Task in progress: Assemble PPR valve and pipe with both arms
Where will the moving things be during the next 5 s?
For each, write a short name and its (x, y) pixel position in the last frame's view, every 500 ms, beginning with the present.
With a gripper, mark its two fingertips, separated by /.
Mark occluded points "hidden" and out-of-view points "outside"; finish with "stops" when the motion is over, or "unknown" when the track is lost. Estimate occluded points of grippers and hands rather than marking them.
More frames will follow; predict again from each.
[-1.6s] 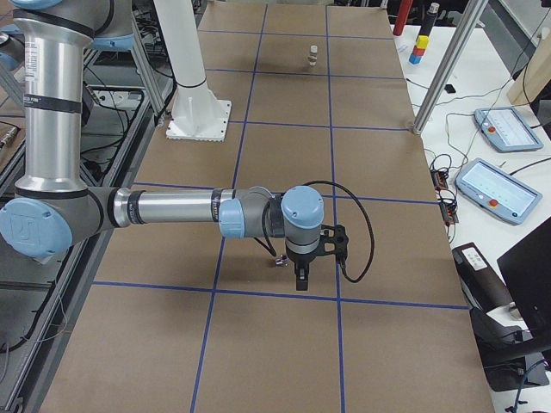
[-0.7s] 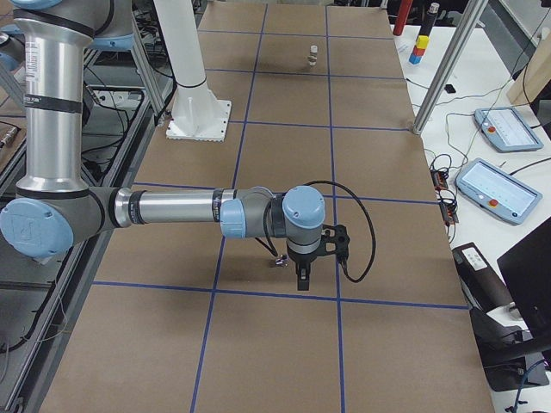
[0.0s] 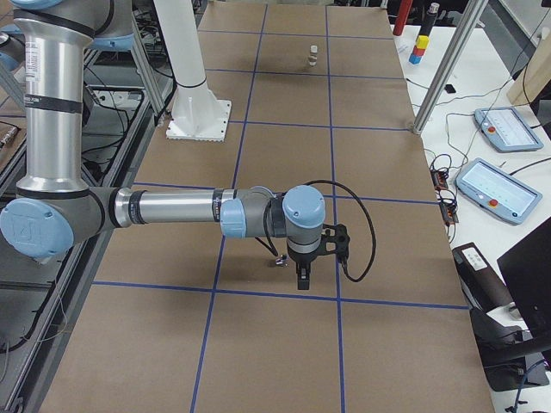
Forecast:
robot's left gripper: outside outside (307, 11)/(304, 19) (310, 25)/(308, 34) (308, 36)/(306, 45) (309, 40)/(308, 49) (312, 43)/(310, 52) (312, 44)/(311, 54) (314, 47)/(312, 56) (313, 49)/(311, 57) (311, 51)/(310, 58)

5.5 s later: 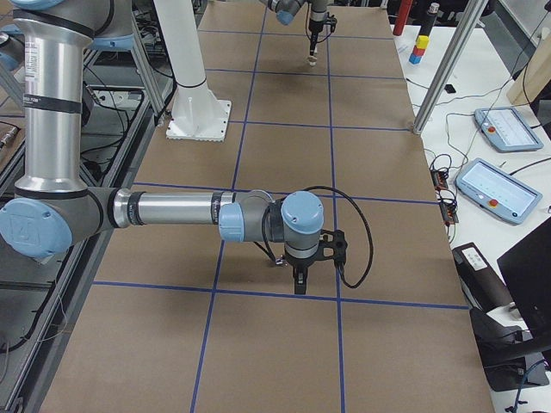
white PPR valve: (313, 55) (313, 55) (312, 56) (310, 67) (308, 78) (307, 93) (307, 108) (307, 112) (307, 116) stops
robot's left gripper: (310, 52)/(309, 58) (310, 52)/(309, 58) (310, 53)/(309, 58) (310, 53)/(310, 57) (312, 63)/(312, 67) (302, 91)/(302, 96) (307, 106)/(308, 112) (307, 111)/(307, 117) (306, 113)/(307, 119) stops

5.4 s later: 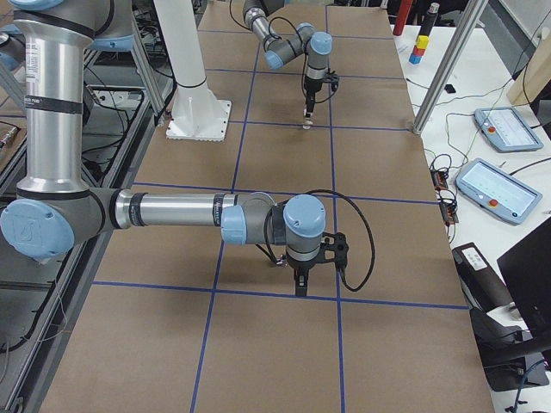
robot's left gripper: (307, 107)/(307, 119) (312, 82)/(313, 92) (317, 53)/(317, 62) (318, 43)/(318, 52) stops
robot's right gripper: (301, 258)/(301, 289) (318, 244)/(321, 273) (316, 235)/(319, 263) (301, 239)/(305, 264) (298, 242)/(298, 267) (293, 242)/(293, 266) (287, 242)/(288, 266) (284, 246)/(285, 268) (282, 249)/(284, 267) (282, 253)/(283, 267) (282, 257)/(283, 267)

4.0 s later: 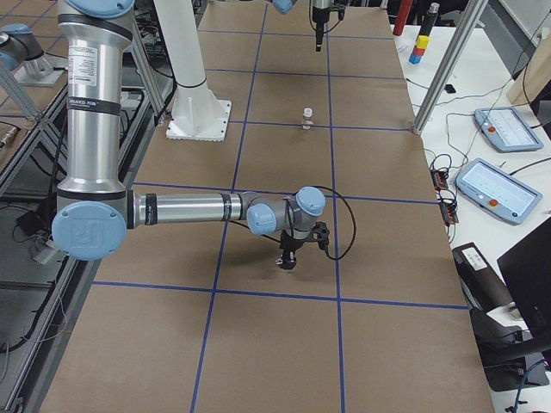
small chrome pipe fitting: (281, 261) (281, 261) (281, 261) (282, 259) (285, 252) (289, 244) (302, 209) (321, 158) (325, 122) (321, 104) (314, 103)
robot's right gripper: (282, 249)/(283, 267) (282, 254)/(283, 267) (282, 258)/(283, 267) (282, 258)/(282, 267) (282, 256)/(283, 263) (287, 246)/(286, 253) (309, 207)/(308, 214) (329, 154)/(327, 160) (330, 115)/(327, 120) (324, 98)/(320, 102) (316, 99)/(313, 103)

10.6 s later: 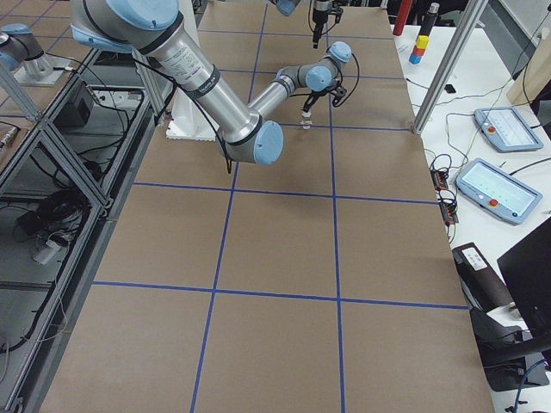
robot's left gripper: (317, 42)/(313, 52) (317, 43)/(314, 52) (317, 43)/(314, 52) (320, 39)/(316, 48) (328, 24)/(322, 33) (325, 14)/(320, 23) outside/(318, 5) outside stops
robot's right gripper: (307, 109)/(305, 112) (310, 106)/(303, 115) (313, 102)/(304, 113) (327, 80)/(317, 94) (348, 97)/(341, 116) (343, 175)/(345, 196) (321, 245)/(326, 273) (303, 267)/(307, 297) (305, 271)/(306, 301) (316, 258)/(315, 288) (316, 254)/(314, 283)

